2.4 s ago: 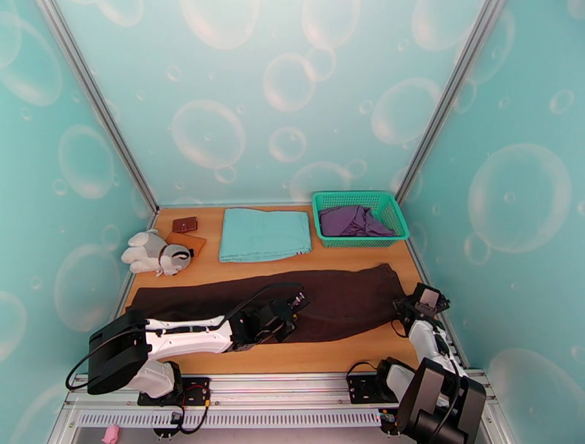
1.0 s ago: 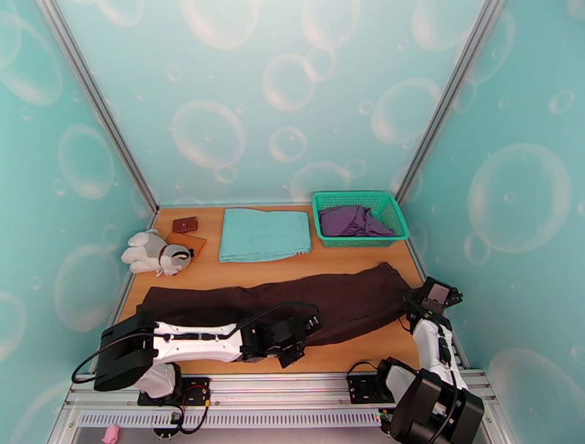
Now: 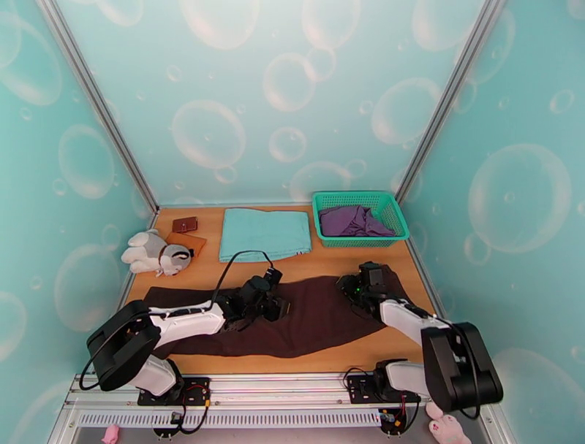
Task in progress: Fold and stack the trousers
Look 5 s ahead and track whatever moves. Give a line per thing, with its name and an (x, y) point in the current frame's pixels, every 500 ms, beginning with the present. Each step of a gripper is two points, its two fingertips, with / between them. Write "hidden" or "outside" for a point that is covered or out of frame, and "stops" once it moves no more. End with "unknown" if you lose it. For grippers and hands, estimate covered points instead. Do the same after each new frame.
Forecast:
dark brown trousers: (282, 316) (286, 314) (292, 312) (294, 311) stops
left gripper: (290, 302)/(288, 314) (247, 298)/(250, 308) (199, 291)/(206, 298) (176, 287)/(185, 294) (169, 288)/(177, 295) (167, 289)/(174, 295) (167, 289)/(175, 295) (165, 286)/(172, 292) (161, 281)/(170, 287) (164, 278)/(173, 286) (172, 282)/(181, 289)
right gripper: (336, 283)/(342, 277) (319, 277)/(324, 268) (299, 269)/(303, 258) (289, 273)/(292, 261) (282, 284)/(283, 274) (277, 290)/(277, 281) (275, 292)/(275, 283) (274, 292)/(275, 284) (273, 291)/(274, 283) (265, 300)/(265, 290) (247, 325)/(245, 314)

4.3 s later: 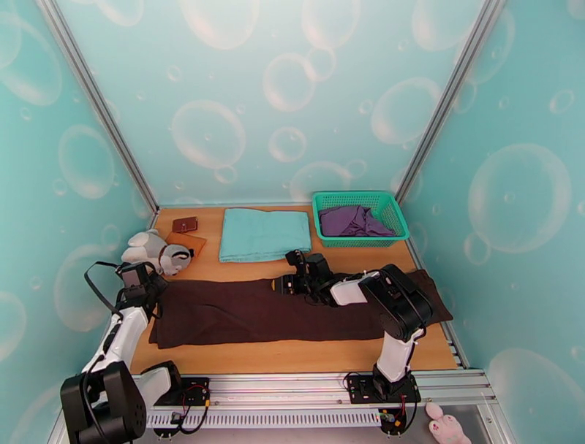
left gripper: (161, 277)/(169, 284) (169, 280)/(178, 288) (177, 284)/(186, 291) stops
right gripper: (272, 290)/(273, 280) (255, 315)/(253, 305) (237, 340)/(233, 329) (224, 340)/(225, 333) stops

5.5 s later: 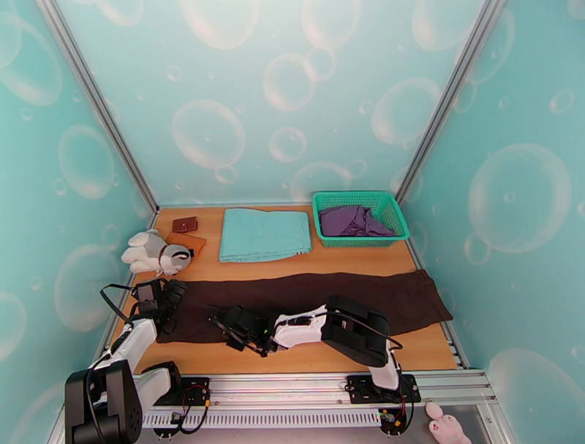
dark brown trousers: (297, 308) (297, 308) (297, 308) (297, 307) (302, 304) (311, 299) stops
left gripper: (177, 280)/(186, 287) (177, 280)/(186, 286) (176, 278)/(184, 285) (189, 274)/(198, 283) (205, 274)/(214, 285) (207, 284)/(214, 295) (206, 290)/(212, 300) (201, 291)/(208, 301) (199, 296)/(205, 305) (198, 299)/(204, 308) (195, 291)/(202, 299)
right gripper: (222, 338)/(225, 333) (221, 339)/(224, 332) (224, 340)/(227, 333) (243, 322)/(242, 313) (264, 293)/(262, 283) (280, 280)/(280, 271) (285, 279)/(285, 270) stops

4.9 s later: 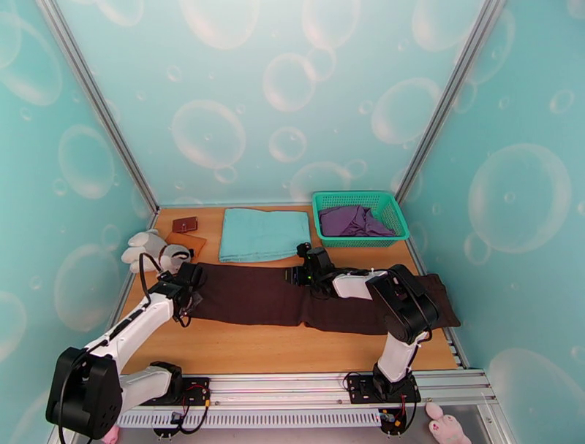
dark brown trousers: (314, 298) (315, 299) (315, 299) (312, 298) (302, 295) (274, 301) (265, 306) (275, 305) (284, 305) (289, 304) (290, 304)
left gripper: (196, 291)/(203, 300) (191, 289)/(198, 297) (200, 278)/(205, 288) (203, 271)/(206, 283) (191, 260)/(196, 273) (162, 261)/(169, 273) (173, 268)/(179, 280) (215, 274)/(221, 285) (259, 275)/(265, 286) (284, 275)/(291, 286) (282, 282)/(286, 295)
right gripper: (285, 279)/(285, 270) (285, 281)/(286, 272) (284, 285)/(284, 275) (283, 285)/(284, 274) (292, 279)/(293, 268) (295, 278)/(297, 267) (298, 280)/(301, 270) stops

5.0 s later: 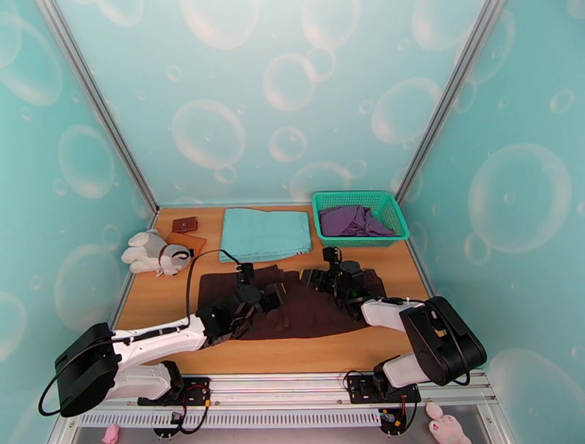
dark brown trousers: (290, 304) (290, 304) (290, 304) (290, 304) (291, 303) (275, 312) (268, 315) (268, 315) (280, 309) (291, 303) (301, 299)
left gripper: (282, 282)/(286, 295) (292, 301)/(293, 314) (311, 314)/(311, 327) (300, 289)/(299, 301) (292, 288)/(292, 300) (261, 297)/(264, 308) (247, 301)/(252, 312) (251, 292)/(256, 305) (247, 297)/(253, 308) (244, 301)/(249, 311) (241, 299)/(247, 309)
right gripper: (299, 280)/(302, 270) (301, 278)/(303, 267) (307, 274)/(310, 264) (308, 274)/(312, 264) (314, 272)/(317, 262) (324, 267)/(329, 257) (306, 273)/(310, 262) (281, 291)/(282, 279) (292, 283)/(295, 272) (303, 276)/(307, 265) (313, 270)/(317, 260)

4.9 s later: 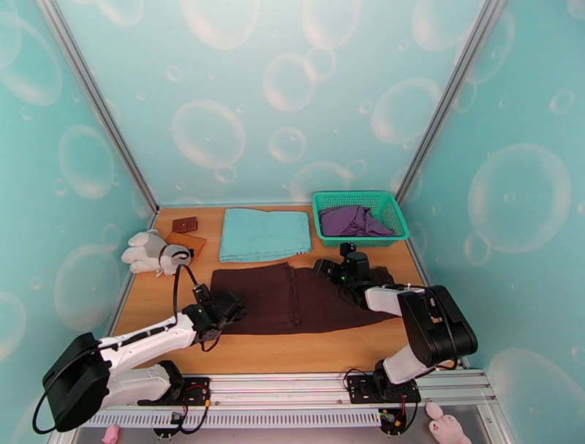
dark brown trousers: (301, 299) (301, 299) (301, 299) (301, 298) (301, 298) (301, 298) (303, 298) (282, 291) (247, 291) (244, 290) (255, 292)
left gripper: (240, 304)/(247, 313) (242, 279)/(247, 289) (242, 259)/(247, 271) (237, 264)/(241, 276) (229, 280)/(232, 292) (224, 293)/(226, 305) (223, 289)/(226, 301) (217, 257)/(219, 271) (195, 249)/(197, 264) (201, 250)/(203, 265) (225, 256)/(228, 270)
right gripper: (313, 270)/(317, 259) (314, 271)/(318, 260) (315, 271)/(318, 261) (312, 271)/(315, 261) (297, 280)/(300, 269) (296, 280)/(298, 270) (308, 275)/(311, 265) (314, 270)/(317, 260) (314, 270)/(318, 260) (310, 276)/(313, 266) (309, 277)/(312, 267)

